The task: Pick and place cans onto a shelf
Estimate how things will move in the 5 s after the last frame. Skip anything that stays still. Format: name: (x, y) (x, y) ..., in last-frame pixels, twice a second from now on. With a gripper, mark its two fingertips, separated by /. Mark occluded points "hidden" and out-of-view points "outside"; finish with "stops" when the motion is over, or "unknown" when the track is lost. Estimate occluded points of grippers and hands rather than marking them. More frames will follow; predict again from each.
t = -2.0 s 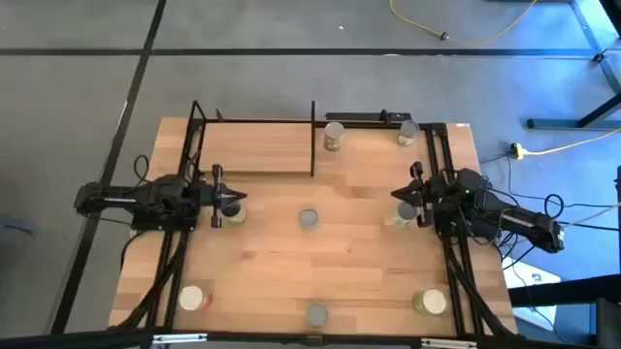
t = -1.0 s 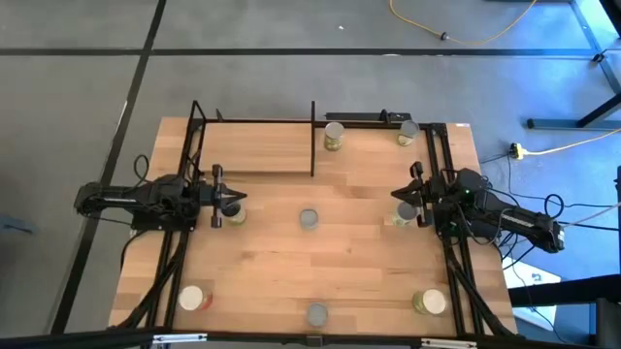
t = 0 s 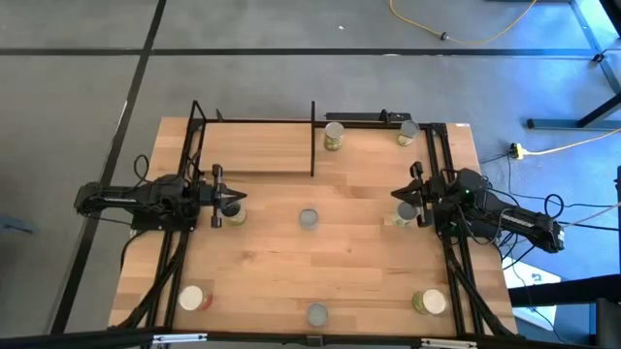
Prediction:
green-labelled tin can: (233, 210) (233, 210) (233, 210) (233, 210) (233, 210) (233, 210) (233, 210) (230, 210) (225, 208) (228, 196) (234, 167)
robot's left gripper: (247, 196)/(247, 196) (228, 170)/(228, 170) (225, 165)/(225, 165) (234, 195)/(234, 195) (235, 200)/(235, 200) (238, 206)/(241, 208) (239, 207)/(242, 210) (232, 209)/(235, 211) (231, 209)/(232, 211) (230, 206)/(230, 206) (247, 185)/(247, 185)

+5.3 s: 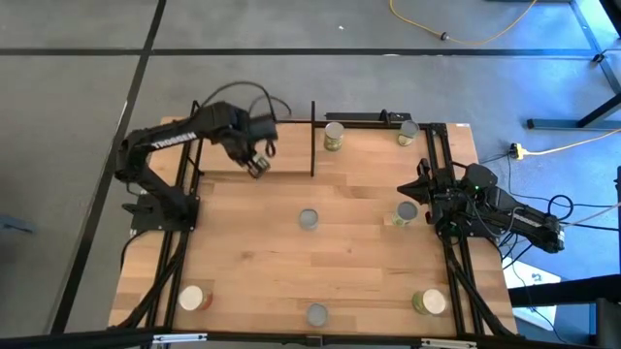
green-labelled tin can: (238, 150) (222, 131) (220, 130) (216, 127) (215, 127) (216, 128) (214, 127) (213, 129) (213, 129) (212, 130) (221, 127)
robot's left gripper: (246, 158)/(246, 158) (225, 128)/(225, 128) (224, 128)/(224, 128) (217, 123)/(217, 123) (220, 123)/(220, 123) (221, 126)/(221, 126) (219, 124)/(219, 124) (220, 128)/(220, 128) (218, 129)/(219, 129) (217, 127)/(219, 129) (229, 115)/(231, 116)

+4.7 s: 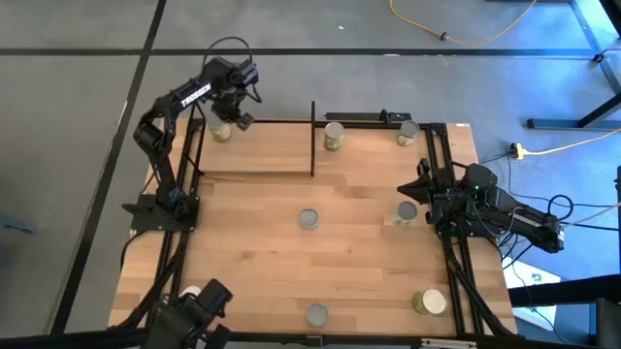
robot's left gripper: (223, 122)/(225, 123) (234, 117)/(236, 119) (236, 126)/(236, 126) (230, 125)/(230, 125) (227, 124)/(227, 124) (256, 114)/(256, 114) (281, 138)/(281, 138) (252, 159)/(252, 159) (230, 165)/(230, 165) (221, 159)/(221, 159) (219, 156)/(219, 156)
robot's right gripper: (397, 190)/(397, 188) (398, 189)/(398, 188) (398, 189)/(398, 188) (398, 189)/(398, 188) (398, 189)/(398, 188) (399, 185)/(399, 184) (407, 173)/(407, 173) (385, 163)/(385, 162) (348, 155)/(349, 153) (336, 150)/(336, 150) (340, 140)/(341, 136)

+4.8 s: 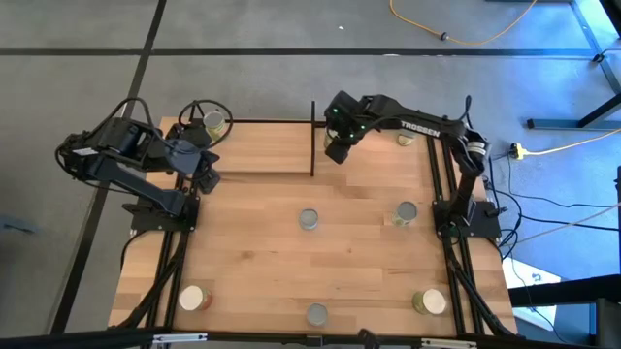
green-labelled tin can: (333, 137) (333, 137) (333, 137) (333, 137) (333, 137) (333, 137) (334, 136) (337, 130) (342, 117) (338, 107) (301, 116)
robot's right gripper: (335, 147)/(336, 144) (338, 142)/(338, 138) (336, 142)/(336, 138) (335, 138)/(335, 134) (334, 141)/(334, 137) (334, 142)/(335, 138) (335, 139)/(335, 138) (338, 137)/(338, 137) (338, 130)/(338, 130) (342, 108)/(342, 108) (309, 120)/(309, 120)

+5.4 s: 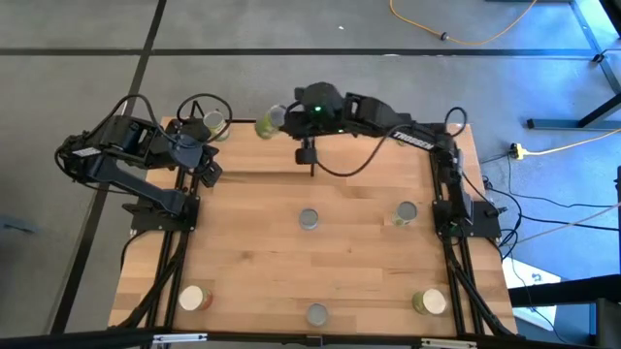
green-labelled tin can: (271, 122) (273, 132) (275, 141) (278, 150) (276, 154) stops
robot's left gripper: (219, 151)/(219, 151) (219, 151)/(219, 151) (219, 151)/(219, 151) (219, 151)/(219, 151) (219, 151)/(219, 151) (219, 151)/(219, 151) (219, 151)/(219, 151) (227, 151)/(227, 151) (259, 165)/(259, 165) (284, 178)/(284, 178) (285, 165)/(285, 165)
robot's right gripper: (279, 130)/(279, 130) (266, 147)/(266, 147) (278, 154)/(278, 154) (280, 155)/(280, 154) (277, 153)/(277, 152) (271, 154)/(270, 153) (269, 144)/(269, 143) (285, 107)/(285, 107) (310, 85)/(310, 84) (336, 85)/(336, 85) (344, 91)/(344, 90)

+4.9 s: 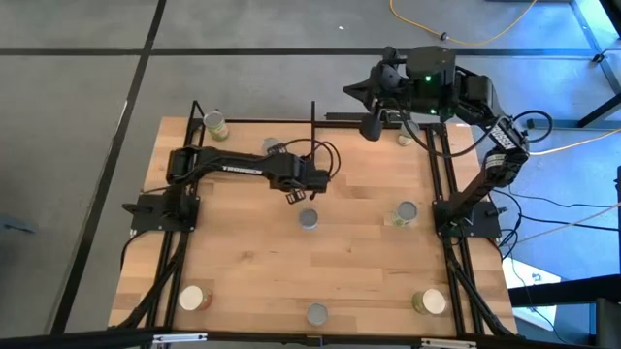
green-labelled tin can: (273, 153) (271, 152) (269, 150) (267, 148) (265, 148) (259, 147) (253, 146) (247, 144) (244, 143) (244, 142) hidden
robot's left gripper: (286, 168)/(286, 168) (277, 157)/(277, 157) (264, 154)/(264, 154) (282, 147)/(282, 147) (279, 138)/(279, 138) (278, 141)/(278, 141) (267, 148)/(267, 148) (258, 142)/(258, 142) (247, 153)/(247, 153) (239, 154)/(239, 154) (243, 147)/(243, 147)
robot's right gripper: (344, 89)/(344, 89) (345, 92)/(345, 91) (345, 93)/(345, 93) (345, 93)/(345, 93) (346, 96)/(346, 95) (346, 96)/(346, 95) (346, 96)/(346, 95) (347, 98)/(347, 97) (347, 99)/(347, 98) stops

